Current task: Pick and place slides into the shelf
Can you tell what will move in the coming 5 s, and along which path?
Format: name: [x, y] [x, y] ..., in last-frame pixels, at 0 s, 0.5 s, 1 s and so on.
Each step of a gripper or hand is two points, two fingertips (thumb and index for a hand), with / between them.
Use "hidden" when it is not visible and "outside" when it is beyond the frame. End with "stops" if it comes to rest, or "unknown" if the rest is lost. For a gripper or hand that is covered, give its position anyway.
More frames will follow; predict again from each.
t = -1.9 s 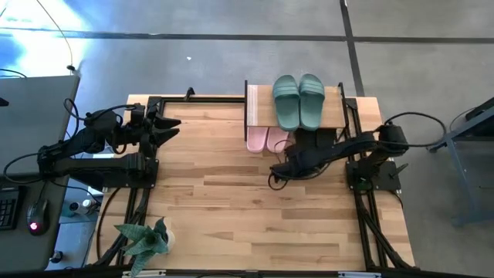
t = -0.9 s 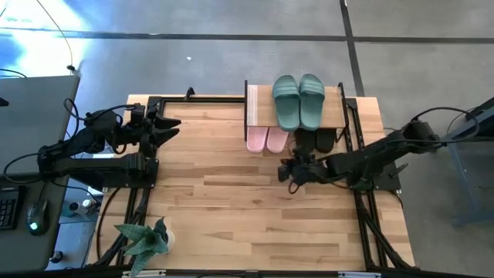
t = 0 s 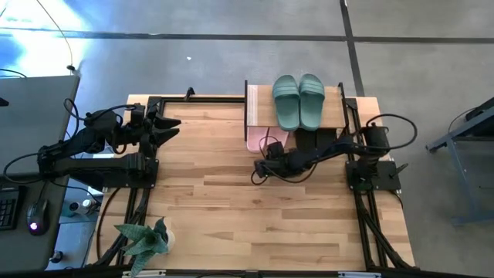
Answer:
robot's left gripper: [182, 123]/[181, 130] [182, 123]/[181, 130] [182, 123]/[181, 130] [182, 123]/[181, 130] [182, 123]/[181, 130] [182, 123]/[181, 130] [182, 123]/[181, 130] [182, 123]/[181, 130] [182, 122]/[181, 130] [181, 121]/[180, 127] [193, 121]/[185, 129]
robot's right gripper: [267, 155]/[267, 155] [279, 153]/[279, 153] [279, 158]/[279, 158] [258, 152]/[258, 152] [253, 162]/[253, 162] [306, 150]/[306, 150] [323, 161]/[323, 161] [335, 151]/[335, 151] [336, 141]/[336, 141] stops

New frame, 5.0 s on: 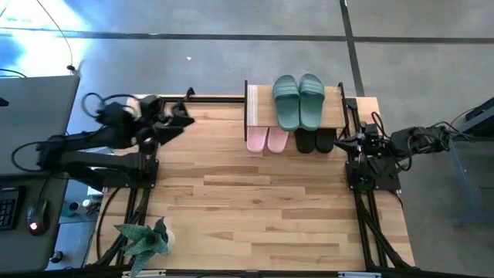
robot's left gripper: [193, 121]/[185, 129] [235, 143]/[230, 145] [244, 150]/[244, 151] [246, 161]/[246, 161] [248, 164]/[248, 164] [248, 151]/[248, 151] [252, 151]/[252, 151] [258, 149]/[258, 149] [257, 152]/[257, 152] [257, 164]/[257, 164] [280, 170]/[280, 170]

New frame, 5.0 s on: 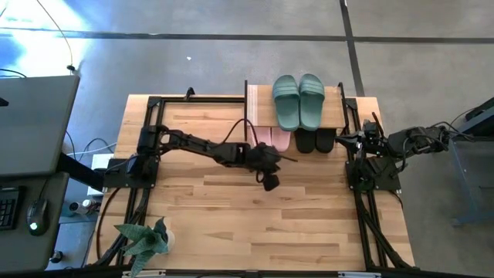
robot's left gripper: [280, 170]/[280, 170] [306, 173]/[306, 173] [293, 154]/[293, 154] [264, 130]/[264, 130] [274, 158]/[274, 158] [240, 136]/[240, 136] [202, 130]/[202, 130] [193, 130]/[193, 130] [193, 131]/[193, 131] stops
robot's right gripper: [335, 139]/[335, 139] [335, 139]/[335, 139] [334, 143]/[334, 143] [334, 146]/[334, 146] [334, 146]/[334, 146] [340, 137]/[340, 137] [341, 136]/[341, 136] [324, 141]/[324, 141] [329, 151]/[329, 151] [327, 166]/[327, 166] [312, 144]/[312, 144]

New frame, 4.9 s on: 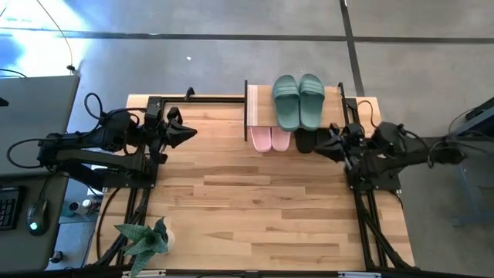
robot's right gripper: [315, 151]/[315, 151] [329, 116]/[329, 116] [342, 117]/[342, 117] [353, 118]/[353, 118] [343, 123]/[343, 123] [329, 129]/[329, 129] [325, 130]/[325, 130] [322, 133]/[322, 133] [315, 139]/[315, 139] stops

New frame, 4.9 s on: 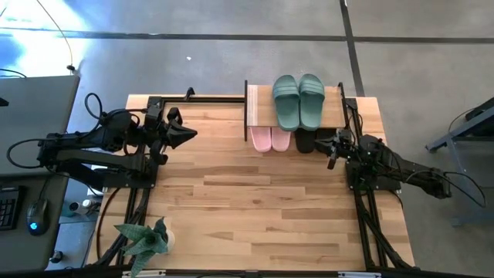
robot's left gripper: [197, 134]/[197, 134] [164, 125]/[164, 125] [156, 126]/[156, 126] [168, 146]/[168, 146] [191, 153]/[191, 153] [196, 156]/[196, 156] stops

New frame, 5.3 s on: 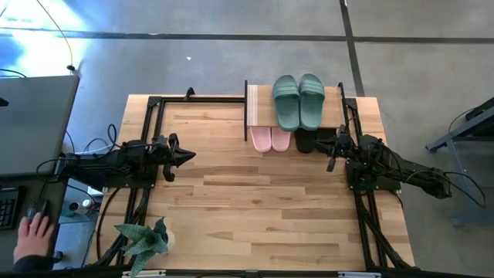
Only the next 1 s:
human hand: [17, 244]/[24, 219] [23, 222]/[29, 205] [23, 222]/[29, 206]

